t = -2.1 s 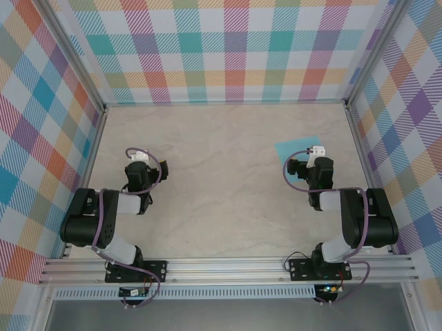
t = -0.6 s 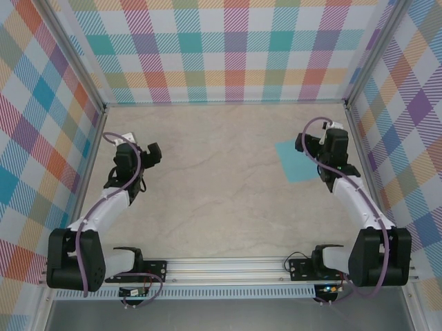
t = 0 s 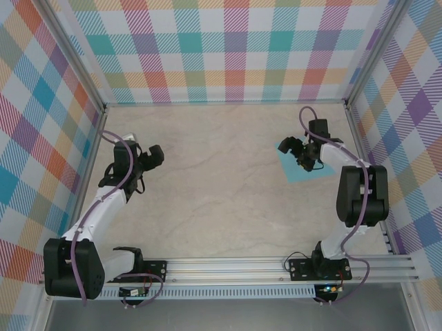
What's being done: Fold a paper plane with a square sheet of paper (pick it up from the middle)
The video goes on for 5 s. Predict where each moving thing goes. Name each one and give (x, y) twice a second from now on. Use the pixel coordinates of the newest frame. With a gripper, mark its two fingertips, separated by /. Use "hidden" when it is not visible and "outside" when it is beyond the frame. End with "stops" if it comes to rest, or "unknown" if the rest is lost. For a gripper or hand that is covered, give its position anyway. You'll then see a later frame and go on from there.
light blue paper sheet: (304, 159) (303, 158) (243, 180) (231, 185) (229, 185) (247, 197) (258, 207) (258, 207) (260, 205) (252, 200) (244, 195)
robot's left gripper: (134, 159)/(157, 150) (141, 162)/(162, 152) (153, 166)/(172, 154) (164, 169)/(183, 158) (170, 170)/(189, 160) (179, 179)/(198, 168) (182, 181)/(200, 168) (182, 181)/(200, 169) (182, 181)/(200, 169) (184, 182)/(201, 170) (192, 183)/(205, 171)
robot's right gripper: (282, 150)/(298, 163) (277, 152)/(291, 164) (222, 175)/(239, 183) (213, 165)/(231, 171) (222, 163)/(238, 167) (252, 187)/(270, 192) (241, 197)/(264, 192) (244, 206)/(266, 200) (248, 204)/(265, 200) (223, 189)/(228, 190) (223, 185)/(233, 187)

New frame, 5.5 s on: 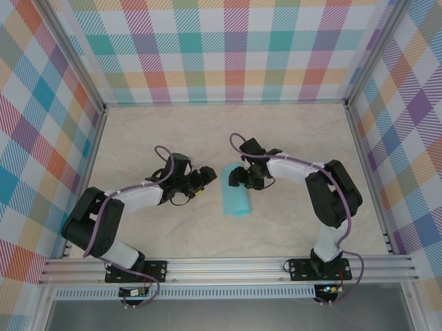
robot's left gripper: (204, 187)/(216, 177) (222, 183)/(226, 180) (232, 187)/(232, 187) (232, 188)/(232, 188) (229, 188)/(232, 186) (222, 182)/(226, 180) (217, 180)/(221, 178) (220, 181)/(223, 179) (223, 184)/(226, 182) (228, 185)/(230, 183) (229, 184)/(232, 183)
robot's right gripper: (233, 184)/(247, 187) (239, 185)/(251, 187) (240, 185)/(251, 187) (240, 186)/(253, 188) (245, 189)/(255, 191) stops

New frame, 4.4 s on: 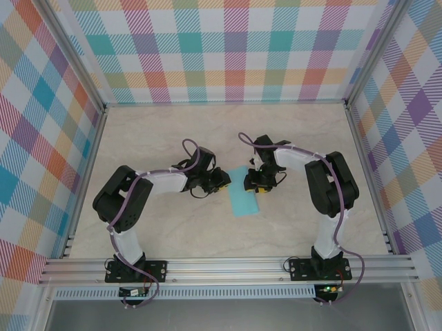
robot's left gripper: (227, 185)/(230, 183) (229, 184)/(231, 183) (232, 186)/(234, 184) (233, 189)/(234, 188) (233, 190)/(233, 190) stops
robot's right gripper: (248, 191)/(256, 192) (247, 191)/(256, 192) (247, 191)/(256, 192) (247, 191)/(256, 192) (246, 189)/(257, 190) (243, 176)/(243, 176) (239, 187)/(239, 187) (247, 187)/(247, 187) (256, 179)/(256, 179) (244, 182)/(244, 182) (259, 176)/(259, 176)

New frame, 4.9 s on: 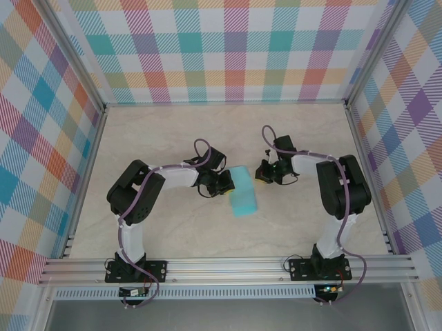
light blue paper sheet: (242, 190) (242, 191) (242, 191) (242, 191) (242, 191) (242, 192) (242, 191) (241, 191) (230, 189) (221, 188) (221, 188)
robot's left gripper: (231, 192)/(231, 192) (231, 192)/(231, 192) (231, 192)/(231, 192) (231, 192)/(231, 192) (231, 192)/(231, 192) (231, 192)/(231, 192) (231, 191)/(231, 191) (231, 191)/(231, 191) (220, 187)/(220, 187) (212, 185)/(212, 185) (220, 180)/(220, 180)
robot's right gripper: (256, 178)/(256, 178) (240, 178)/(240, 178) (255, 170)/(255, 170) (240, 169)/(240, 169) (254, 164)/(254, 164) (245, 193)/(245, 193) (252, 206)/(252, 206) (260, 209)/(260, 209) (242, 184)/(242, 184) (226, 176)/(226, 176) (226, 182)/(226, 182)

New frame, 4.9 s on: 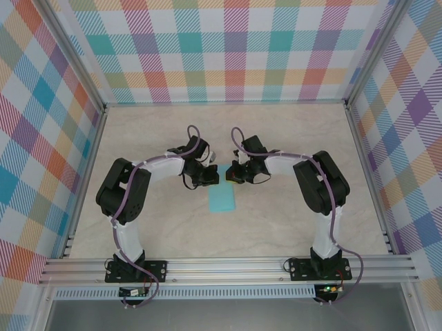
robot's left gripper: (217, 183)/(217, 183) (224, 177)/(224, 177) (220, 193)/(220, 193) (229, 199)/(229, 199) (231, 204)/(231, 204) (234, 200)/(234, 200) (231, 203)/(231, 203) (231, 203)/(231, 203) (231, 202)/(231, 202) (238, 195)/(238, 195) (240, 197)/(240, 197)
robot's right gripper: (225, 180)/(225, 180) (228, 188)/(228, 188) (228, 189)/(228, 189) (231, 194)/(231, 194) (229, 188)/(229, 188) (230, 190)/(230, 190) (232, 188)/(232, 188) (237, 172)/(237, 172) (237, 170)/(237, 170) (234, 179)/(234, 179) (234, 179)/(234, 179)

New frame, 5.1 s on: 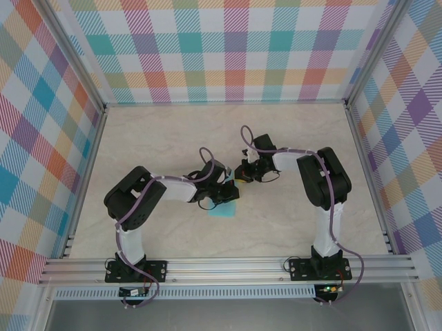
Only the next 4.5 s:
robot's left gripper: (239, 197)/(239, 197) (235, 206)/(235, 206) (234, 215)/(234, 215) (232, 202)/(234, 201) (177, 185)/(195, 176) (161, 192)/(182, 180) (162, 195)/(182, 182) (163, 197)/(184, 184) (172, 200)/(190, 187) (183, 201)/(199, 188)
robot's right gripper: (234, 179)/(234, 179) (234, 180)/(234, 180) (234, 180)/(234, 180) (235, 175)/(235, 175) (223, 181)/(236, 181) (207, 203)/(227, 199) (207, 208)/(230, 204) (213, 207)/(230, 204) (214, 205)/(231, 203) (215, 204)/(230, 204)

